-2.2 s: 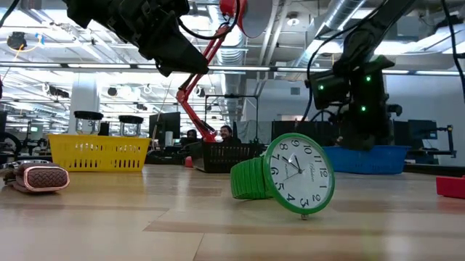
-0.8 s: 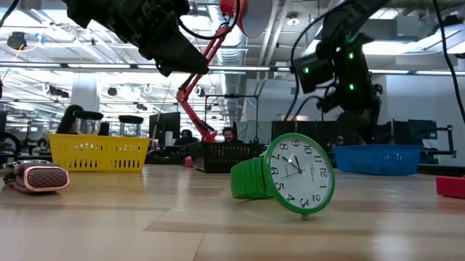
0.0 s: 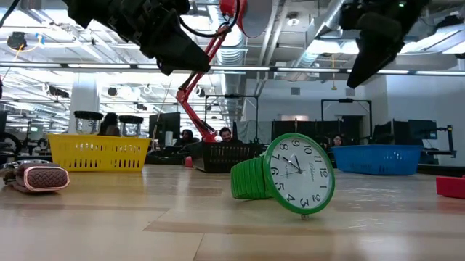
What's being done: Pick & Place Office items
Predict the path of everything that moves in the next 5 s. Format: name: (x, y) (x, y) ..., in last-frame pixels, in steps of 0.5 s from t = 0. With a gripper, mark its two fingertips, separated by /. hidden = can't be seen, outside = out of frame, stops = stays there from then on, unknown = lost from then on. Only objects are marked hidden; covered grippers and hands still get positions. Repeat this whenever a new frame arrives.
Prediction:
robot's left gripper: (209, 68)/(208, 62) (212, 64)/(211, 58) (216, 58)/(215, 51) (216, 56)/(216, 49) (217, 55)/(217, 47) (217, 54)/(218, 45) stops
robot's right gripper: (349, 86)/(350, 87) (356, 76)/(347, 84) (331, 22)/(317, 36) outside outside outside outside outside outside outside outside

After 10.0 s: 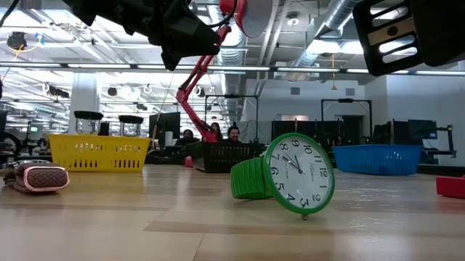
hourglass with green sand: hidden (448, 98) (333, 83) (243, 121) (197, 121) (189, 134) (189, 141) stops
robot's left gripper: (219, 50)/(220, 41) (220, 48)/(221, 39) (222, 46)/(222, 37) (212, 8)/outside outside outside outside (193, 1)/outside (193, 1)/outside (197, 16)/(194, 5) (214, 58)/(212, 45)
robot's right gripper: outside outside outside/(298, 9) (227, 84)/(221, 94) (170, 85)/(171, 95) (168, 107)/(171, 117) (170, 116)/(173, 127) (171, 103)/(174, 116) (243, 43)/(239, 64) (342, 45)/(318, 67) (321, 26)/(306, 45)

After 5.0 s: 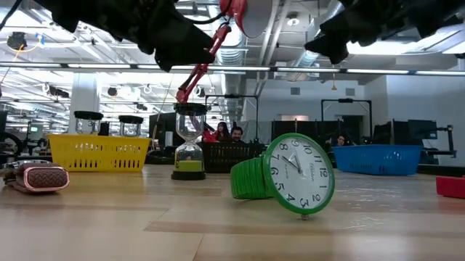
hourglass with green sand: (189, 141) (189, 141) (189, 141) (189, 141) (189, 141) (190, 141) (191, 141) (192, 136) (188, 100) (154, 114) (122, 128)
robot's left gripper: (214, 58)/(212, 45) (198, 91)/(195, 78) (206, 113)/(204, 108) (204, 128)/(204, 123) (204, 127)/(205, 123) (204, 127)/(205, 122) (204, 126)/(206, 121) (204, 125)/(208, 120) (200, 85)/(204, 75) (156, 71)/(161, 64) (131, 113)/(138, 109)
robot's right gripper: (320, 29)/(306, 47) (313, 58)/(299, 72) (304, 43)/(291, 58) (304, 43)/(292, 58) (304, 43)/(292, 58) (304, 43)/(292, 58) (304, 43)/(292, 58) (305, 44)/(292, 59) (305, 45)/(293, 60) stops

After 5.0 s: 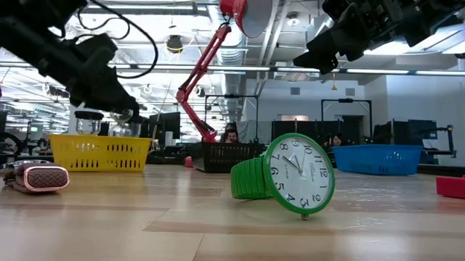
hourglass with green sand: (122, 128) (117, 135) (117, 140) stops
robot's left gripper: (132, 112)/(138, 108) (130, 117)/(137, 112) (132, 115)/(139, 110) (137, 106)/(142, 103) (140, 101)/(140, 100) (139, 114)/(139, 114) (148, 90)/(148, 90) (155, 49)/(155, 49) outside outside (246, 9)/outside
robot's right gripper: (307, 48)/(294, 63) (307, 48)/(294, 63) (307, 48)/(294, 63) (307, 48)/(294, 63) (307, 50)/(294, 64) (306, 52)/(294, 66) (306, 52)/(294, 66) (305, 49)/(293, 63) (306, 41)/(294, 59) (303, 33)/(291, 51) (301, 38)/(290, 58)

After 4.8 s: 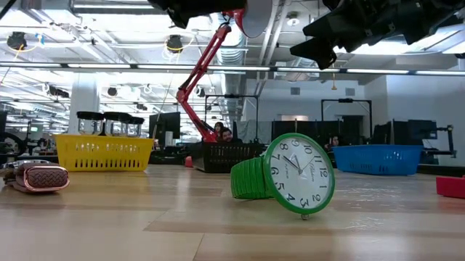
red rectangular block: (456, 187) (456, 187) (456, 187) (456, 187) (456, 187) (456, 187) (456, 187) (456, 187) (456, 187) (438, 186) (356, 162)
robot's left gripper: outside (230, 36)/(224, 20) (219, 50)/(211, 40) outside outside outside outside outside outside (194, 8)/outside (193, 9)/outside
robot's right gripper: (303, 33)/(291, 51) (286, 65)/(277, 81) (276, 72)/(264, 86) (293, 24)/(267, 42) (290, 16)/(265, 35) (418, 81)/(365, 107) outside/(429, 146) outside/(440, 169) outside/(444, 203) (462, 192)/(428, 188) (296, 120)/(288, 123)

